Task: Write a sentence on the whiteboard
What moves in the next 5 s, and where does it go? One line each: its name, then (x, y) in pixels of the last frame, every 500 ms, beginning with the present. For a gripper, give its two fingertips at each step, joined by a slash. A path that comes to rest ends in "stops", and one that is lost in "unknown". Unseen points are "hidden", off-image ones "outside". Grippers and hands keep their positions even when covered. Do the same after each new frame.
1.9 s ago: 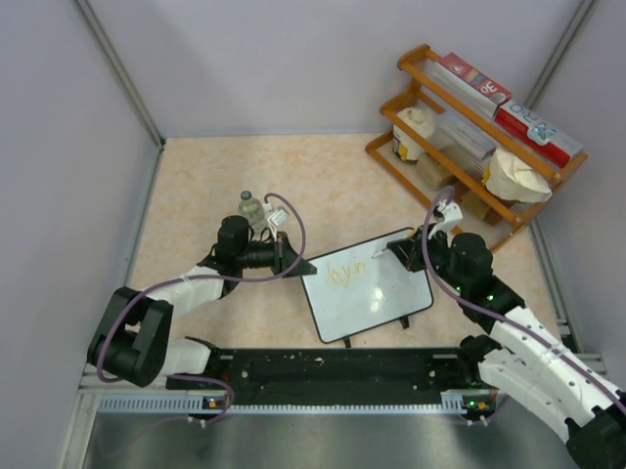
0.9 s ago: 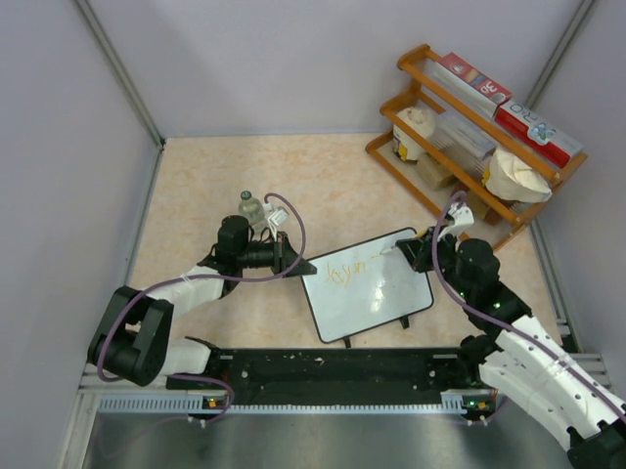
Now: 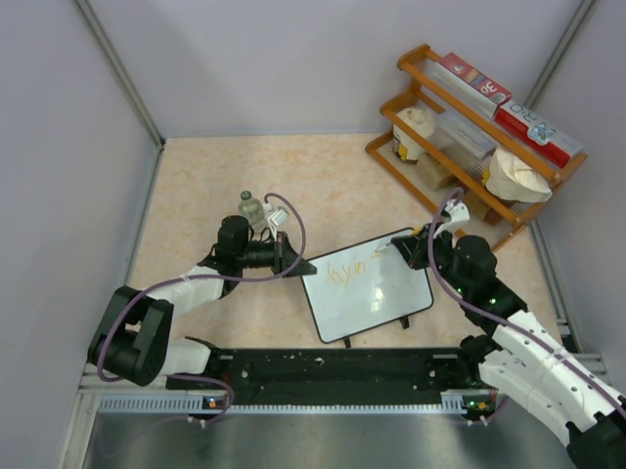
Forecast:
robot's right gripper: (395, 238)/(396, 238) (396, 241)/(396, 241) (396, 249)/(397, 249) (398, 251)/(398, 251) (401, 246)/(402, 246) (405, 234)/(406, 234) (402, 233)/(403, 233) (402, 239)/(402, 238) (402, 248)/(402, 248) (400, 250)/(401, 250) (401, 242)/(402, 242)

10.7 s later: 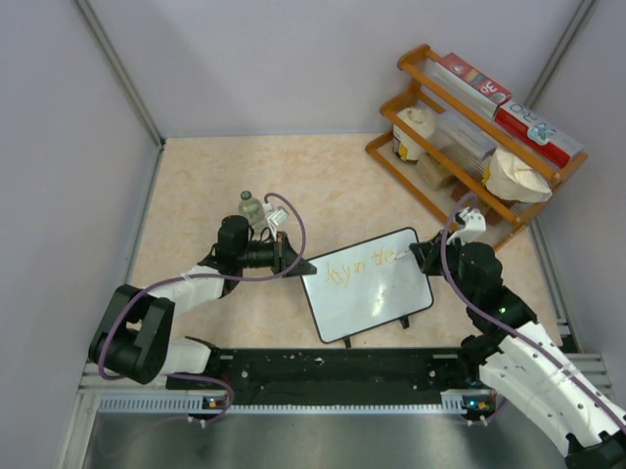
white marker with yellow cap: (416, 247) (414, 248) (412, 248) (395, 256) (381, 256) (382, 253) (384, 253) (374, 260) (358, 272) (358, 275) (361, 282)
robot's right gripper: (414, 244)/(415, 244) (416, 242)/(417, 242) (409, 246)/(409, 246) (388, 255)/(389, 255) (373, 256)/(374, 256) (375, 253)/(375, 253) (376, 252)/(377, 252) (368, 258)/(369, 258) (349, 272)/(350, 272) (348, 276)/(349, 275) (351, 284)/(351, 284)

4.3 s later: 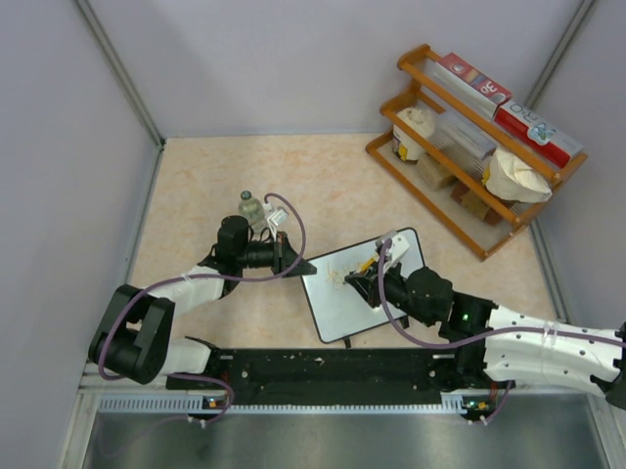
black-framed whiteboard: (367, 285) (367, 285) (367, 285) (367, 285) (368, 284) (368, 274) (364, 269) (358, 266) (352, 263) stops
white marker with yellow cap: (357, 273) (359, 281) (364, 280) (369, 277) (374, 276) (376, 276) (370, 272) (362, 267) (354, 262) (349, 263) (348, 265)
robot's left gripper: (315, 270)/(315, 270) (315, 270)/(315, 270) (312, 269)/(315, 272) (305, 294)/(313, 300) (324, 303)/(326, 304) (329, 295)/(329, 295) (320, 280)/(320, 280) (315, 283)/(315, 283) stops
robot's right gripper: (348, 275)/(348, 275) (351, 284)/(351, 283) (354, 281)/(354, 280) (362, 277)/(363, 276) (366, 276)/(367, 275) (368, 275)/(369, 275) (364, 273)/(365, 272) (352, 263)/(352, 263) (345, 262)/(346, 261) (343, 261)/(344, 261) (341, 264)/(341, 263)

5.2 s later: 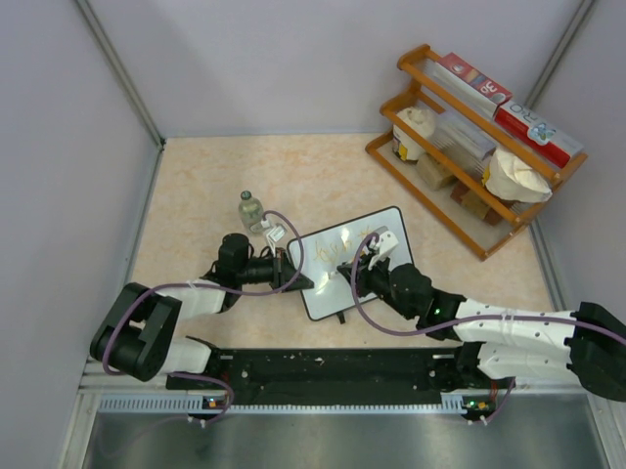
robot's right gripper: (340, 265)/(341, 265) (341, 276)/(342, 275) (338, 278)/(338, 278) (343, 265)/(344, 265) (341, 261)/(342, 261) (342, 257)/(343, 256) (338, 258)/(339, 257) (351, 257)/(351, 257) (352, 261)/(353, 261) (347, 262)/(348, 262) (347, 266)/(347, 265)

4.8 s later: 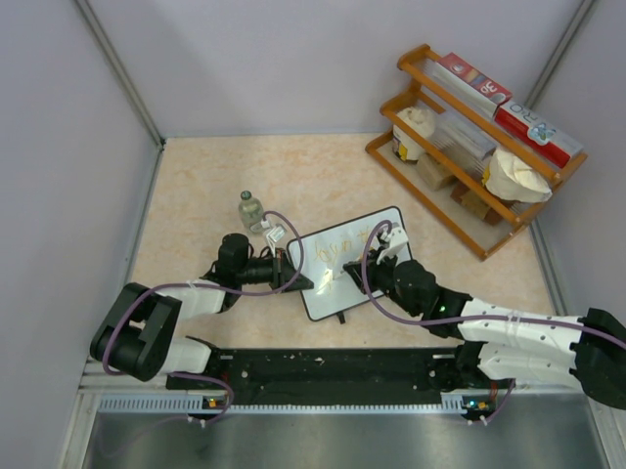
white marker with yellow cap: (352, 264) (356, 267) (358, 265) (357, 261) (361, 258) (368, 254) (364, 256) (361, 259) (360, 262) (363, 262) (366, 261)
robot's right gripper: (347, 264)/(348, 263) (350, 268)/(351, 268) (352, 265)/(353, 265) (351, 261)/(352, 261) (358, 252)/(358, 252) (361, 253)/(362, 253) (357, 257)/(358, 256) (354, 258)/(355, 257) (355, 262)/(355, 262) (360, 264)/(361, 263) (362, 258)/(363, 258)

